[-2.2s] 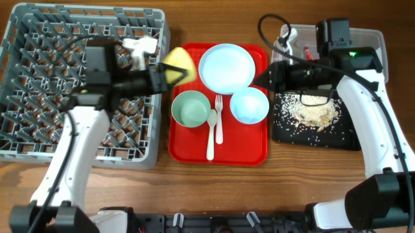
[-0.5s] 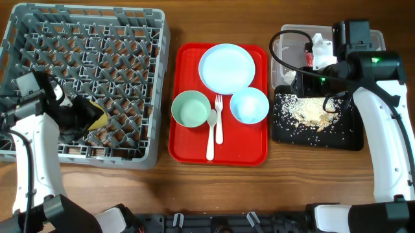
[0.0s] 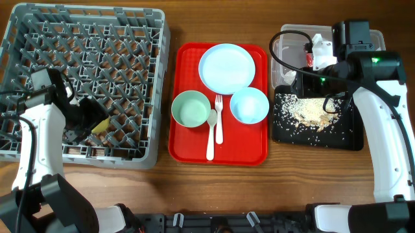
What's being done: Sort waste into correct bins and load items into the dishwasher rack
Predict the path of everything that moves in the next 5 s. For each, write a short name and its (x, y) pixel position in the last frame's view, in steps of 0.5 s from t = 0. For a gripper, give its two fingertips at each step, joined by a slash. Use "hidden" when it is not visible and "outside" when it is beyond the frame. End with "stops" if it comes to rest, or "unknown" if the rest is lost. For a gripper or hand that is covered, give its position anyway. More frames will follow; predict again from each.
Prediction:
green bowl: (191, 109) (191, 109) (191, 109) (191, 111) (191, 114) hidden (152, 70) (119, 60) (110, 62) (102, 63) (99, 71)
robot's left gripper: (89, 133)/(107, 117) (83, 123)/(108, 101) (162, 82)/(194, 84) (203, 118)/(224, 127) (209, 123)/(209, 123) (212, 106)/(212, 106) (168, 64)/(168, 64) (122, 54)/(122, 54) (114, 54)/(114, 54) (100, 66)/(101, 63) (95, 84)/(98, 71)
robot's right gripper: (292, 87)/(307, 87) (283, 89)/(315, 88) (312, 83)/(344, 93) stops

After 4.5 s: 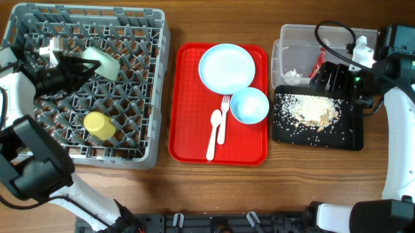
green bowl: (102, 63) (99, 71) (96, 77) stops
light blue bowl: (249, 106) (249, 106) (249, 105) (250, 105) (251, 105) (251, 105) hidden hidden (147, 40) (132, 39) (130, 45)
light blue plate: (226, 69) (226, 69) (226, 69) (226, 69) (226, 69) (225, 68) (221, 68) stops
robot's left gripper: (100, 66)/(101, 63) (95, 84)/(98, 71) (103, 75)/(110, 66) (190, 84)/(209, 90) (246, 95)/(265, 114) (247, 115)/(255, 124) (252, 115)/(252, 116) (228, 72)/(228, 73) (148, 38)/(148, 38) (135, 32)/(135, 32) (128, 37)/(128, 37)
robot's right gripper: (311, 83)/(342, 93) (311, 83)/(342, 93) (311, 83)/(342, 93) (319, 88)/(352, 102) (334, 91)/(368, 109) stops

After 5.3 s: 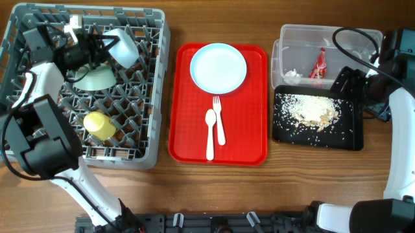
light blue bowl: (123, 48) (120, 58) (118, 60) stops
cream plastic spoon: (210, 134) (210, 134) (210, 134) (210, 134) (210, 134) (209, 134) (207, 134) (206, 134) (206, 134) (203, 134) (201, 135)
white plastic fork: (219, 120) (219, 120) (219, 120) (219, 120) (219, 120) (217, 120) (213, 120) stops
robot's left gripper: (119, 42)/(119, 39) (109, 50)/(107, 34) (96, 41)/(104, 22) (163, 81)/(192, 71) (194, 119)/(225, 114) (197, 130)/(223, 126) (191, 130)/(214, 126) (192, 129)/(216, 124) (187, 135)/(211, 128) (191, 137)/(205, 132) (197, 132)/(202, 130)

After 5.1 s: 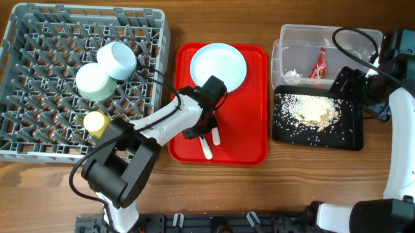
cream plastic spoon: (201, 135) (198, 122) (159, 90) (151, 97) (149, 104) stops
white plastic fork: (213, 120) (213, 120) (213, 120) (213, 120) (213, 120) (213, 120) (213, 120) (212, 120) (207, 118) (174, 94) (148, 90)
robot's left gripper: (198, 131)/(201, 130) (201, 125)/(201, 125) (157, 80)/(157, 80) (141, 84)/(142, 84) (143, 86)/(156, 85) (197, 97)/(216, 94) (207, 117)/(224, 115) (210, 116)/(215, 115) (208, 115)/(209, 115) (178, 83)/(179, 83) (146, 79)/(146, 79)

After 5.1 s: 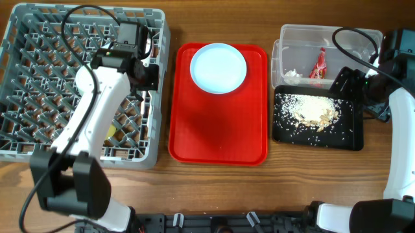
light blue plate: (218, 68) (218, 68) (218, 68) (218, 68) (218, 68) (218, 68) (218, 68) (218, 68) (208, 81) (204, 92) (207, 93)
robot's left gripper: (145, 82)/(145, 82) (137, 84)/(150, 85) (185, 67)/(197, 71) (165, 70)/(165, 70) (148, 77)/(148, 77) (146, 69)/(153, 68) (182, 60)/(201, 62) (225, 75)/(244, 83) (228, 92)/(236, 97) (226, 111)/(230, 114) (227, 112)/(231, 114)

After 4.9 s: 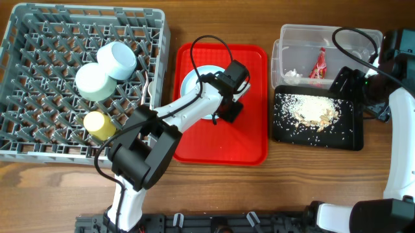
light blue plate: (207, 92) (205, 96) (197, 86) (188, 77) (164, 55) (149, 54) (148, 59) (150, 59) stops
robot's left gripper: (227, 112)/(231, 115) (230, 112)/(230, 113) (228, 113)/(228, 114) (222, 82)/(222, 82) (165, 43)/(165, 43) (155, 47)/(155, 47) (133, 52)/(149, 42) (114, 76)/(144, 65) (112, 99)/(145, 90) (101, 124)/(139, 123) (95, 134)/(135, 135)
robot's right gripper: (333, 91)/(367, 109) (333, 91)/(367, 109) (333, 90)/(366, 109) (333, 90)/(366, 109) (333, 90)/(366, 109) (333, 90)/(366, 109) (331, 87)/(364, 105) (295, 65)/(326, 69) (295, 76)/(328, 80) (305, 100)/(343, 101) (306, 105)/(344, 105)

